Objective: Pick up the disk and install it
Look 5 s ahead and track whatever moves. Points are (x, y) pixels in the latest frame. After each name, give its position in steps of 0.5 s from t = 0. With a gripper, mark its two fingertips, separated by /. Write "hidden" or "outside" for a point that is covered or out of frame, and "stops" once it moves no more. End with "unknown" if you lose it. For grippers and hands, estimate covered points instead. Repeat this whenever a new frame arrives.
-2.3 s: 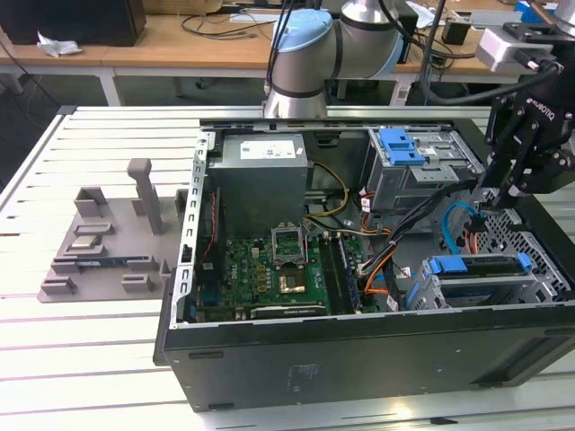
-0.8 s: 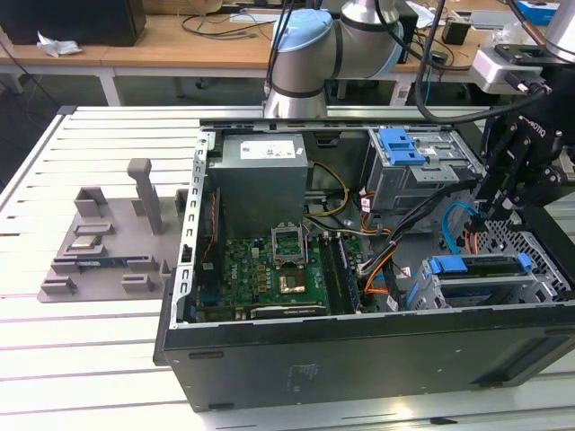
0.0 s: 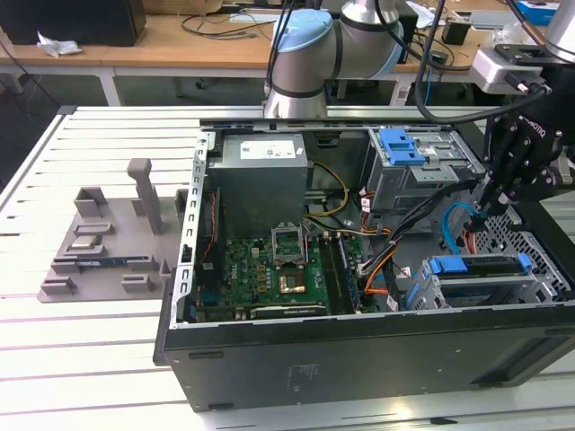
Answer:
black power connector with red wires: (475, 226) (473, 224) (473, 224) (474, 226) (492, 238) (496, 246) (497, 253) stops
black two-finger gripper: (473, 215)/(479, 221) (473, 216)/(477, 220) (474, 218)/(478, 221) (476, 220)/(480, 224) (489, 237)/(492, 241) (492, 247)/(495, 251) (492, 253)/(496, 257) (490, 255)/(494, 258) (489, 255)/(493, 259) (491, 248)/(497, 254) (493, 241)/(501, 249)

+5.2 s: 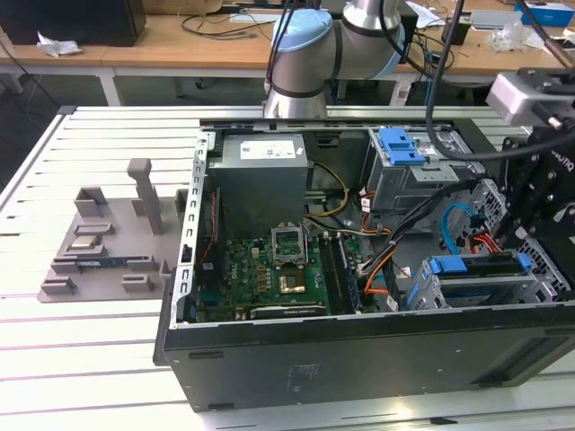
blue SATA cable: (458, 223) (458, 223) (458, 223) (458, 223) (458, 223) (458, 223) (458, 223) (458, 223) (459, 226) (463, 231) (463, 233)
black two-finger gripper: (493, 238)/(502, 247) (500, 226)/(510, 235) (503, 221)/(513, 230) (503, 220)/(513, 229) (491, 221)/(500, 230) (478, 222)/(488, 231) (465, 223)/(475, 232) (466, 224)/(472, 230) (469, 230)/(473, 235) (474, 240)/(478, 243) (474, 246)/(478, 249)

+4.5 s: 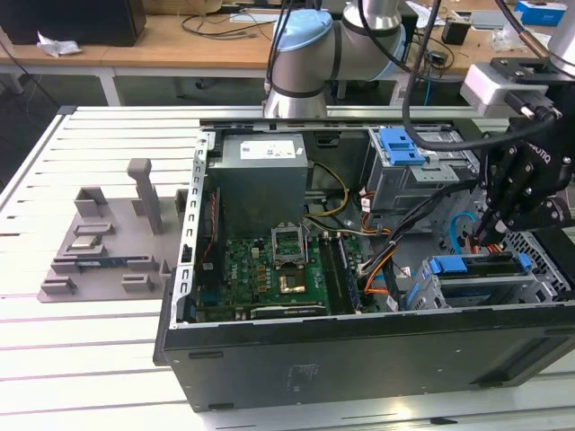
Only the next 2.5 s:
black two-finger gripper: (474, 240)/(478, 243) (474, 246)/(478, 249) (474, 252)/(478, 255) stops

